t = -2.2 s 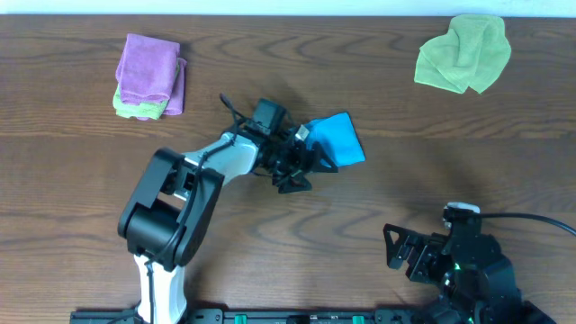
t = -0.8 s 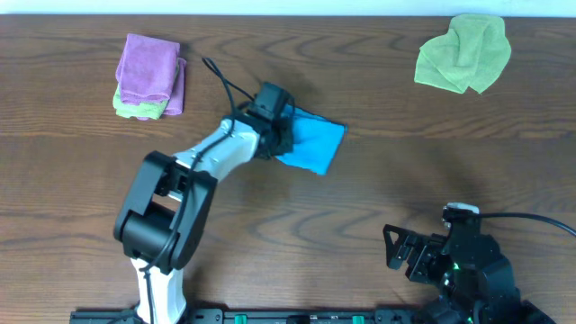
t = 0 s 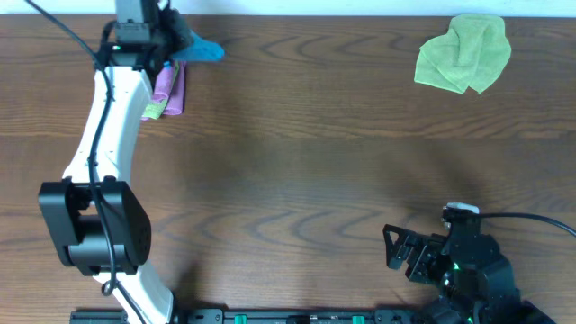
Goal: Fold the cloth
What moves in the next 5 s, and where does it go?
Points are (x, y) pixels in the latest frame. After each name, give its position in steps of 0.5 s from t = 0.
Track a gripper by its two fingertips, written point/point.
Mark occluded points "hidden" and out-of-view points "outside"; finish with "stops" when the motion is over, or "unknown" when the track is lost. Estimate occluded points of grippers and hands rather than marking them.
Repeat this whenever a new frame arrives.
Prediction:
blue cloth: (190, 47) (151, 8) (150, 35) (152, 49) (144, 57) (142, 60) stops
robot's left gripper: (172, 25)/(173, 24) outside (132, 26)/(133, 26) (140, 57)/(141, 56) (133, 67)/(149, 60) (136, 49)/(137, 49) (147, 64)/(148, 64) (165, 72)/(170, 70) (125, 66)/(166, 52) (110, 98)/(157, 83) (95, 142)/(148, 126)

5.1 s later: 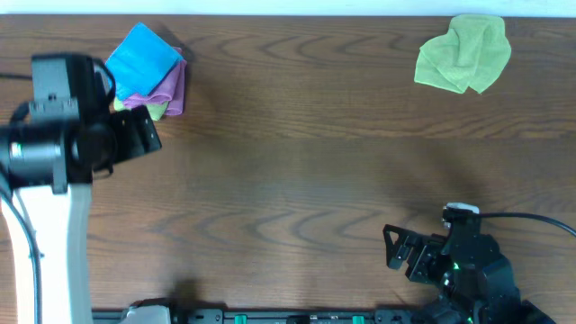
robot's left gripper: (94, 146)/(148, 130) (111, 193)/(160, 178) (127, 223)/(174, 216) (132, 226)/(178, 221) (135, 235)/(181, 233) stops
robot's right gripper: (386, 228)/(429, 237) (386, 228)/(429, 237) (386, 228)/(429, 237) (386, 228)/(429, 237) (386, 228)/(429, 237) (386, 228)/(429, 237) (411, 220)/(454, 236) (411, 213)/(456, 223) (417, 224)/(463, 232) (411, 226)/(456, 232) (411, 226)/(456, 232)

